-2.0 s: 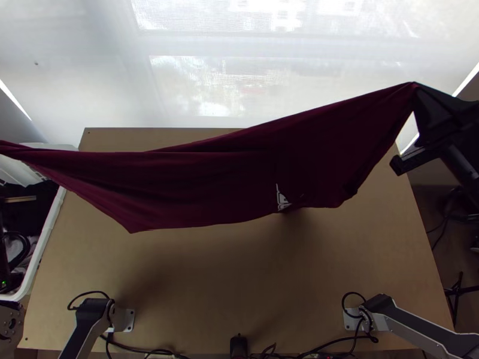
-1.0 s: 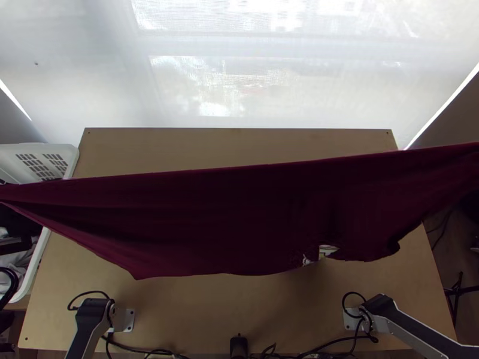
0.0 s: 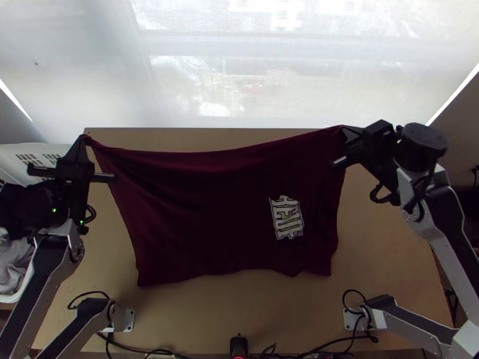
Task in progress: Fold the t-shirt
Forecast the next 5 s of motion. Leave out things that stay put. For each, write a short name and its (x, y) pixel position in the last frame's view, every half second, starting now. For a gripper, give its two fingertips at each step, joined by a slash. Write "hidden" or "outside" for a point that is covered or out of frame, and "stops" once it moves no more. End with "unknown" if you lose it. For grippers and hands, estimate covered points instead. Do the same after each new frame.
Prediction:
maroon t-shirt: (228, 209) (228, 201) (232, 206) (234, 209) (234, 209) (233, 209) (233, 209) (233, 208) (233, 207) (232, 200) (229, 189)
robot's left gripper: (84, 135)/(84, 135) (111, 119)/(111, 119) (135, 129)/(135, 129) (146, 139)/(146, 139) (144, 141)/(144, 141) (142, 140)/(142, 140) (138, 138)/(138, 138) (138, 137)/(138, 137) (135, 132)/(135, 132) (133, 122)/(133, 122) (132, 106)/(132, 106)
robot's right gripper: (338, 125)/(338, 125) (324, 120)/(324, 120) (311, 131)/(311, 131) (299, 145)/(318, 138) (269, 161)/(290, 149) (257, 196)/(276, 182) (257, 197)/(272, 186) (267, 182)/(267, 182) (279, 143)/(279, 143) (283, 115)/(283, 115) (285, 104)/(285, 104)

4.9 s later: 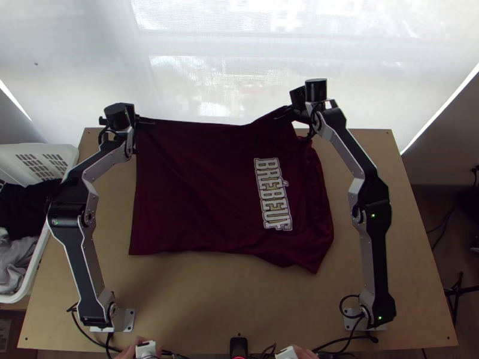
maroon t-shirt: (230, 190) (227, 184) (227, 186) (228, 195) (229, 198) stops
robot's left gripper: (132, 109)/(132, 109) (132, 103)/(132, 103) (132, 113)/(132, 113) (130, 129)/(130, 129) (132, 148)/(132, 148) (133, 163)/(133, 163) (132, 170)/(132, 170) (128, 169)/(138, 169) (123, 204)/(144, 207) (119, 235)/(137, 238) (126, 244)/(136, 246)
robot's right gripper: (284, 107)/(284, 107) (288, 96)/(288, 96) (288, 115)/(289, 114) (289, 140)/(290, 140) (288, 166)/(288, 166) (287, 187)/(287, 187) (291, 195)/(291, 195) (283, 200)/(299, 188) (288, 198)/(309, 183) (292, 210)/(313, 193) (294, 216)/(316, 198)

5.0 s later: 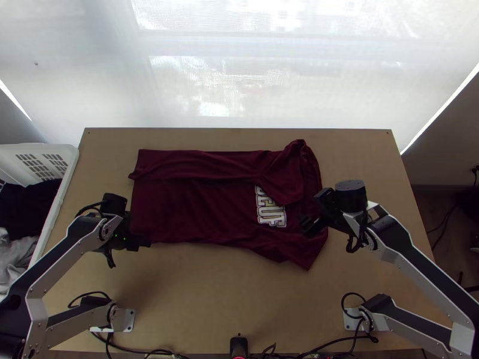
maroon t-shirt: (230, 200) (230, 200) (230, 200) (230, 200) (230, 199) (230, 197) (232, 191) (231, 181) (229, 175) stops
robot's left gripper: (126, 244)/(136, 246) (133, 240)/(133, 240) (131, 232)/(131, 232) (131, 230)/(131, 230) (132, 230)/(132, 230) (129, 223)/(129, 223) (126, 205)/(126, 205) (124, 177)/(124, 177) (129, 156)/(129, 156) (132, 149)/(132, 149) (136, 152)/(136, 152)
robot's right gripper: (294, 216)/(316, 198) (296, 230)/(316, 210) (301, 268)/(315, 244) (297, 279)/(308, 257) (294, 265)/(296, 261) (296, 239)/(296, 239) (304, 209)/(304, 209) (307, 181)/(307, 181) (301, 153)/(301, 153) (298, 140)/(298, 140) (297, 142)/(297, 142)

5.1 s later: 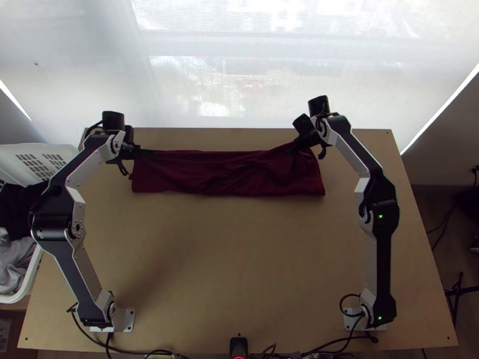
maroon t-shirt: (229, 171) (229, 171) (230, 171) (230, 171) (230, 171) (230, 171) (230, 171) (235, 170) (246, 168) (256, 168) (263, 167)
robot's left gripper: (136, 153)/(136, 153) (135, 155)/(141, 156) (126, 167)/(143, 167) (127, 172)/(143, 171) (132, 175)/(146, 173) (141, 180)/(148, 179) (147, 176)/(148, 176) (155, 146)/(155, 146) (181, 138)/(181, 138) (214, 137)/(215, 137) (257, 139)/(257, 139)
robot's right gripper: (296, 143)/(296, 143) (293, 150)/(302, 144) (281, 152)/(299, 138) (268, 178)/(285, 162) (268, 189)/(284, 173) (267, 190)/(283, 174) (266, 189)/(282, 174) (265, 191)/(281, 175) (266, 180)/(283, 164) (295, 176)/(316, 162) (307, 189)/(329, 176)

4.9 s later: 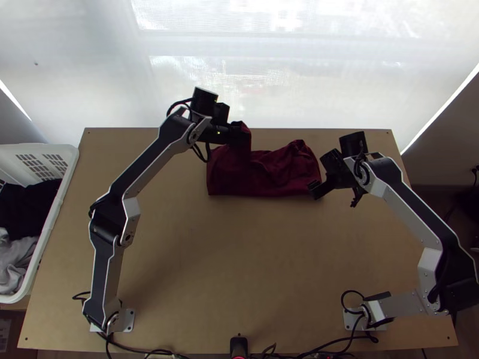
maroon t-shirt: (261, 167) (269, 169) (272, 171) (273, 171) (274, 171) (274, 171) (274, 171) (274, 171) (274, 171) (274, 171) (293, 168)
robot's left gripper: (249, 138)/(249, 138) (279, 151)/(280, 151) (293, 156)/(294, 156) (290, 155)/(307, 160) (242, 159)/(262, 164) (226, 180)/(245, 187) (224, 186)/(241, 194) (220, 185)/(238, 194) (209, 162)/(230, 172) (172, 166)/(196, 176) (159, 167)/(183, 175)
robot's right gripper: (307, 188)/(328, 174) (311, 193)/(333, 180) (314, 197)/(337, 184) (316, 202)/(338, 189) (296, 185)/(317, 169) (276, 183)/(294, 170) (300, 177)/(319, 167) (305, 174)/(326, 163) (259, 175)/(278, 161) (251, 189)/(268, 176) (274, 184)/(292, 173)

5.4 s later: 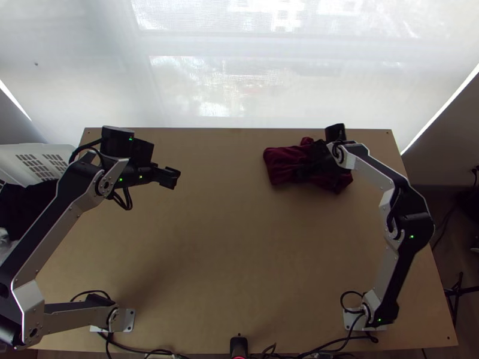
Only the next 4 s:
maroon t-shirt: (308, 165) (342, 165) (359, 160) (373, 156) stops
robot's left gripper: (157, 166)/(181, 175) (156, 166)/(180, 175) (154, 166)/(178, 175) (149, 168)/(173, 178) (146, 169)/(172, 179) (137, 165)/(164, 175) (104, 180)/(135, 185) (90, 211)/(122, 212) (76, 228)/(106, 221)
robot's right gripper: (300, 180)/(319, 171) (333, 179)/(353, 173) (354, 170)/(376, 166) (358, 157)/(379, 154) (358, 157)/(379, 154) (366, 138)/(389, 136) (346, 148)/(375, 143) (330, 193)/(360, 184) (332, 218)/(363, 206)

